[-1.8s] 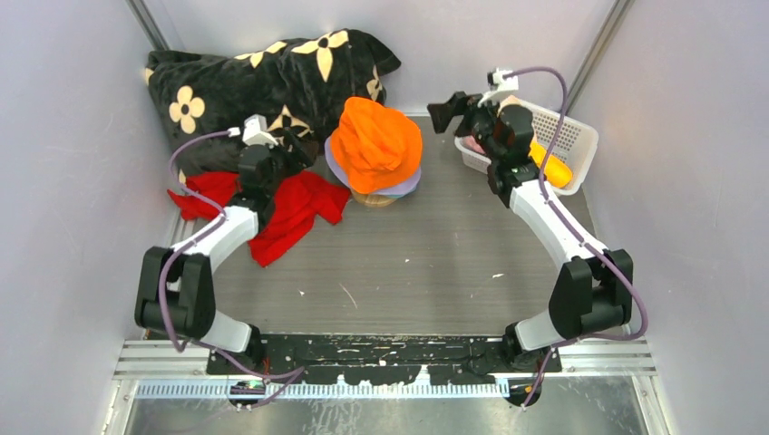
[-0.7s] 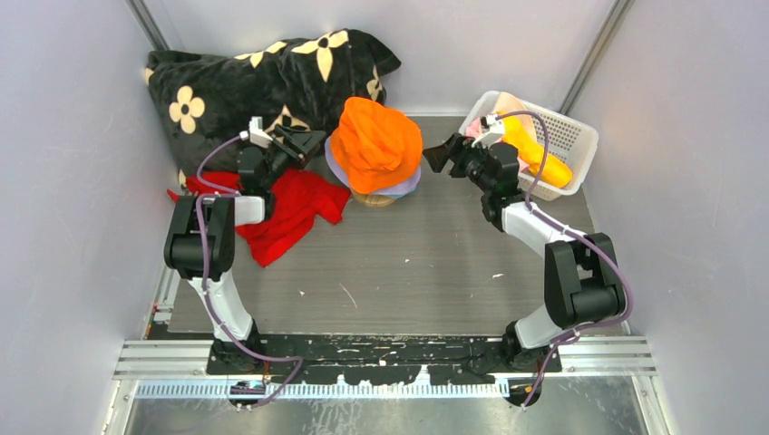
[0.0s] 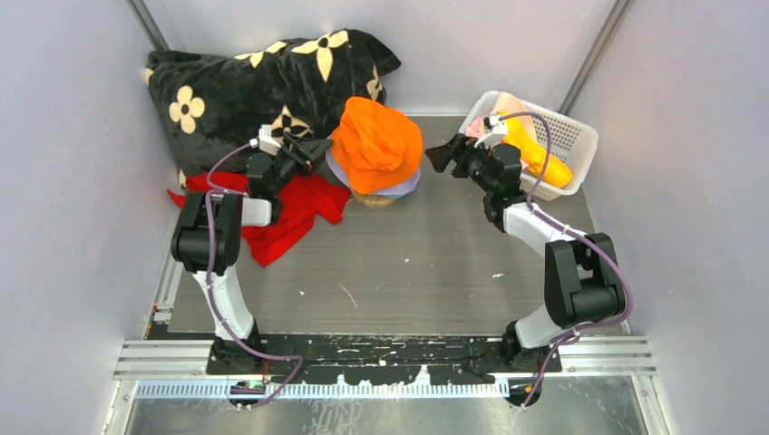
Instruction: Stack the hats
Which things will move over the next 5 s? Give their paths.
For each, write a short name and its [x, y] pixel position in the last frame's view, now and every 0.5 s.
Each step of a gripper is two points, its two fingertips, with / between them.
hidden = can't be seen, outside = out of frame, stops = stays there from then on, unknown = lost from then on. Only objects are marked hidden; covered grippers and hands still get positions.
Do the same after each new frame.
robot's right gripper: [428, 151]/[451, 152] [429, 151]/[452, 153] [429, 151]/[451, 153] [430, 151]/[452, 153] [431, 150]/[454, 153] [435, 150]/[457, 153] [433, 147]/[454, 150] [419, 148]/[433, 152] [413, 139]/[419, 143] [411, 136]/[412, 136] [413, 133]/[413, 133]

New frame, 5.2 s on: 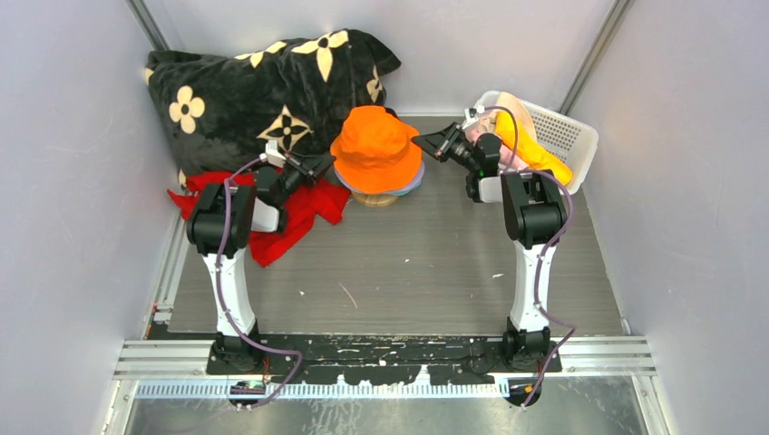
pink bucket hat: [497, 142] [497, 142] [493, 144] [491, 143] [490, 143] [490, 141] [476, 83] [456, 68] [436, 86] stops
robot's left gripper: [333, 157]/[333, 157] [333, 157]/[333, 157] [321, 157]/[323, 153] [316, 165]/[332, 160] [312, 175]/[337, 171] [311, 181]/[336, 178] [311, 171]/[336, 169] [329, 154]/[350, 154] [381, 131]/[398, 133] [398, 117]/[413, 117] [406, 107]/[417, 108]
robot's right gripper: [413, 139]/[413, 140] [414, 147]/[414, 148] [437, 128]/[447, 135] [479, 111]/[503, 118] [471, 140]/[493, 143] [489, 138]/[490, 138] [501, 52]/[502, 52] [470, 65]/[471, 65] [459, 68]/[460, 68] stops

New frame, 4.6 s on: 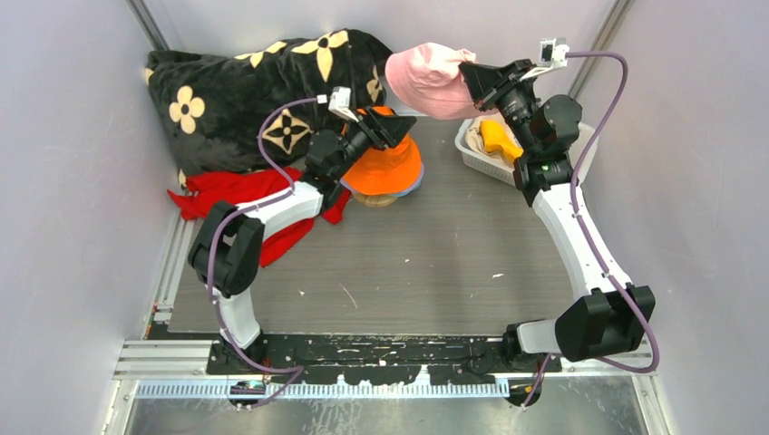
pink bucket hat: [435, 82] [436, 84] [436, 85] [414, 79] [402, 86] [398, 95] [393, 104] [388, 114] [379, 131] [374, 139] [374, 144]
robot's left gripper: [401, 116]/[415, 117] [408, 102]/[418, 104] [411, 100]/[413, 100] [384, 79]/[384, 79] [366, 77]/[366, 77] [363, 95]/[363, 95] [358, 103]/[358, 102] [352, 126]/[352, 126] [340, 145]/[340, 144] [334, 152]/[334, 151] [336, 163]/[336, 163]
robot's right gripper: [463, 64]/[464, 64] [464, 68]/[464, 68] [465, 68]/[466, 68] [457, 76]/[458, 76] [435, 95]/[436, 95] [432, 93]/[432, 93] [429, 93]/[430, 93] [420, 98]/[421, 98] [404, 115]/[405, 115] [393, 132]/[403, 130] [418, 124]/[436, 122]

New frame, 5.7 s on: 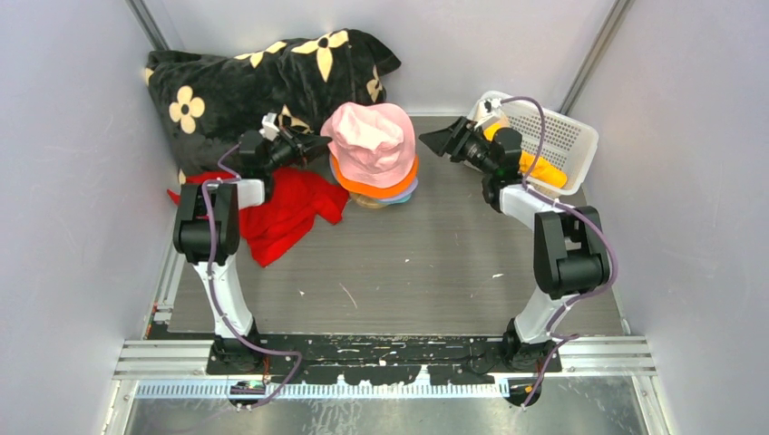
pink bucket hat: [371, 144] [370, 144] [370, 146] [371, 151] [375, 157] [376, 160] [375, 160] [377, 162] [379, 171] stops
lavender bucket hat: [376, 167] [374, 169] [374, 169] [374, 170] [375, 171] [376, 172] [376, 172] [377, 176] [380, 184] stops
teal bucket hat: [377, 172] [376, 177] [376, 177] [377, 178] [378, 179] [379, 180] [379, 181] [380, 186] [382, 195] stops
robot's left gripper: [330, 139]/[330, 139] [334, 134]/[334, 133] [336, 140]/[336, 140] [336, 149]/[336, 149] [337, 154]/[337, 154] [337, 161]/[337, 160] [336, 167]/[336, 166] [335, 166]/[335, 165] [338, 173]/[338, 172] [343, 177]/[342, 176] [327, 174]/[327, 171]
robot's right gripper: [420, 136]/[433, 139] [412, 140]/[419, 145] [406, 133]/[408, 137] [405, 134]/[405, 134] [413, 143]/[413, 143] [412, 146]/[412, 146] [411, 152]/[412, 152] [414, 158]/[414, 158] [417, 166]/[417, 166] [420, 173]/[423, 175] [451, 157]/[459, 160]

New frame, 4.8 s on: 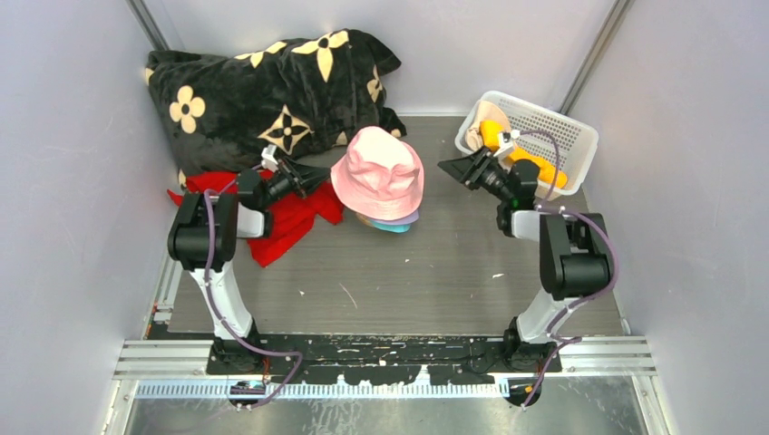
yellow bucket hat: [523, 153] [519, 151] [512, 146] [508, 138] [497, 119] [472, 85] [453, 74] [446, 80] [440, 86] [433, 90] [425, 94]
robot's left gripper: [330, 172]/[330, 169] [298, 177]/[304, 171] [282, 185]/[307, 176] [278, 185]/[304, 177] [284, 173]/[308, 167] [321, 129]/[341, 127] [394, 102]/[408, 104] [420, 97]/[431, 101] [423, 89]/[431, 94] [421, 104]/[423, 105] [396, 91]/[399, 90]
robot's right gripper: [440, 163]/[445, 166] [485, 113]/[504, 118] [482, 143]/[510, 147] [507, 145]/[508, 145] [510, 85]/[511, 85] [489, 53]/[490, 53] [478, 53]/[478, 53] [470, 62]/[470, 62] [467, 63]/[468, 63] [467, 67]/[468, 67] [463, 62]/[463, 62]

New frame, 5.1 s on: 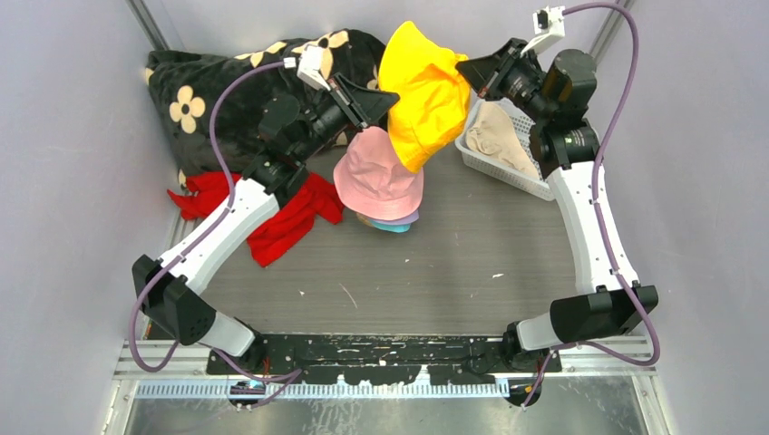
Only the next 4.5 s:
yellow bucket hat: [424, 95] [417, 117] [406, 136] [385, 147] [379, 154] [379, 159] stops
robot's left gripper: [395, 94]/[397, 93] [403, 117]/[404, 117] [377, 141]/[377, 141] [353, 146]/[353, 146] [341, 165]/[344, 161] [339, 185]/[343, 180] [317, 189]/[323, 181] [325, 164]/[327, 157] [332, 148]/[331, 145] [337, 152]/[337, 148]
robot's right gripper: [460, 64]/[461, 64] [457, 78]/[457, 78] [427, 106]/[428, 106] [402, 116]/[403, 116] [382, 122]/[401, 118] [417, 105]/[439, 102] [433, 133]/[454, 131] [434, 145]/[453, 145] stops

